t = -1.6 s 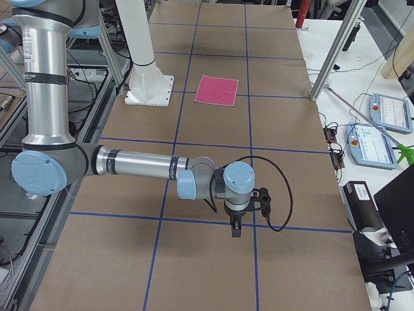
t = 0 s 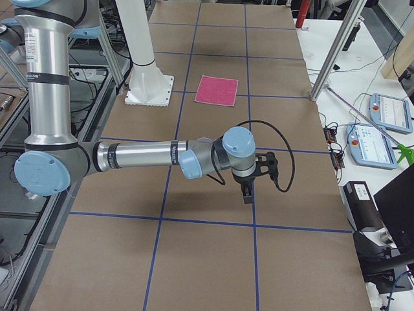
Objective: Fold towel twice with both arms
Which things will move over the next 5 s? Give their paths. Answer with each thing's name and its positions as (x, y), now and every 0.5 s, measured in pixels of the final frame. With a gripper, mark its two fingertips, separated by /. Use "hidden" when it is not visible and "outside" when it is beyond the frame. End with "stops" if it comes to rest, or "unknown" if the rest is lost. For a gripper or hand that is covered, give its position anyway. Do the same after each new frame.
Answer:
robot's left gripper: outside (253, 0)/(249, 5) (246, 20)/(244, 23) (234, 40)/(235, 42) (219, 57)/(221, 59) (208, 68)/(209, 70) (207, 70)/(208, 73) (205, 73)/(206, 75) (203, 75)/(204, 77) stops
robot's right gripper: (246, 175)/(249, 197) (249, 140)/(248, 161) (247, 115)/(243, 133) (236, 96)/(229, 112) (222, 90)/(212, 104) (215, 89)/(205, 102) stops

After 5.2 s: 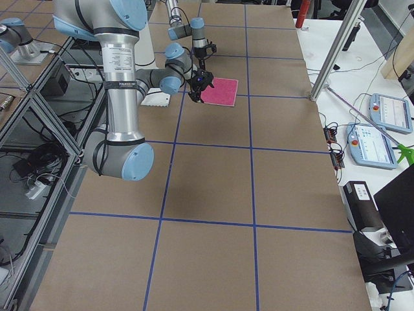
robot's right gripper: (213, 89)/(203, 102) (213, 88)/(203, 102) (208, 90)/(199, 103) (207, 91)/(198, 103) (205, 93)/(197, 101) (204, 93)/(196, 101) (203, 95)/(195, 102) stops

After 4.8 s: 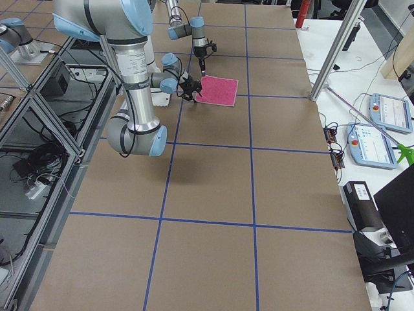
pink and grey towel: (217, 91) (217, 90) (218, 90) (219, 90) (221, 89) (222, 90) (224, 90) stops
robot's left gripper: (204, 77)/(204, 77) (204, 77)/(204, 77) (204, 77)/(204, 77) (204, 73)/(204, 73) (208, 71)/(208, 71) (215, 71)/(215, 71) (221, 73)/(221, 73) (226, 74)/(226, 74) (228, 76)/(228, 76) stops
robot's right gripper: (201, 97)/(196, 102) (200, 97)/(197, 100) (200, 96)/(200, 96) (201, 94)/(201, 94) (207, 92)/(207, 92) (214, 94)/(214, 94) (219, 94)/(219, 94) (224, 95)/(224, 95) (225, 97)/(225, 97) stops

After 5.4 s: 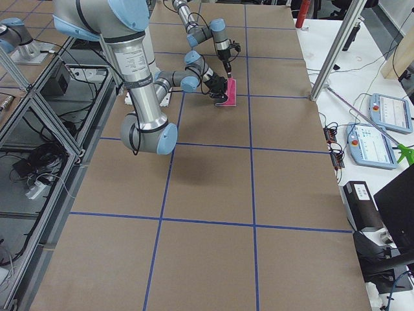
robot's left gripper: (230, 78)/(230, 78) (230, 78)/(230, 78) (232, 77)/(233, 77) (233, 74)/(235, 77) (234, 70)/(236, 75) (232, 72)/(234, 76) (232, 77)/(233, 80) (228, 81)/(228, 81) (228, 83)/(228, 83) (233, 83)/(233, 83) (244, 80)/(244, 80)
robot's right gripper: (227, 99)/(227, 99) (227, 99)/(227, 99) (228, 99)/(227, 100) (232, 93)/(225, 102) (235, 90)/(226, 102) (241, 91)/(232, 103) stops

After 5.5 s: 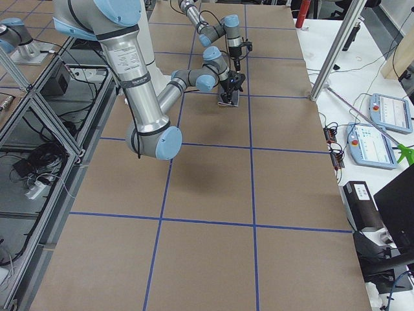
robot's left gripper: (239, 76)/(239, 76) (228, 68)/(229, 71) (220, 72)/(223, 75) (221, 73)/(226, 75) (221, 76)/(225, 78) stops
robot's right gripper: (241, 92)/(233, 105) (246, 99)/(239, 112) (254, 109)/(249, 122) (258, 114)/(254, 128) stops

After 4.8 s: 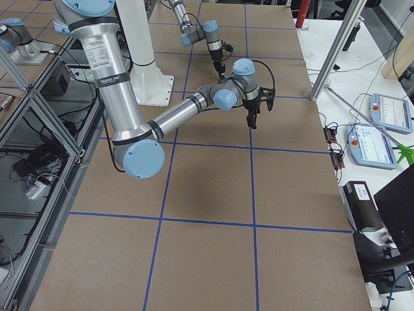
pink and grey towel: (228, 92) (228, 91) (228, 91) (228, 89) (227, 85) (226, 82) (226, 84) (226, 87) stops
robot's left gripper: (222, 78)/(223, 79) (222, 78)/(223, 79) (223, 78)/(223, 78) (223, 76)/(223, 76) (222, 69)/(222, 69) (224, 67)/(224, 67) (225, 72)/(226, 72) (224, 82)/(224, 82) (225, 86)/(225, 86) (223, 88)/(223, 88) (221, 88)/(222, 90)
robot's right gripper: (258, 114)/(255, 128) (258, 114)/(255, 128) (258, 113)/(255, 128) (258, 114)/(255, 128) (262, 121)/(260, 135) (270, 141)/(272, 158) (271, 158)/(274, 176) (269, 165)/(272, 183) stops

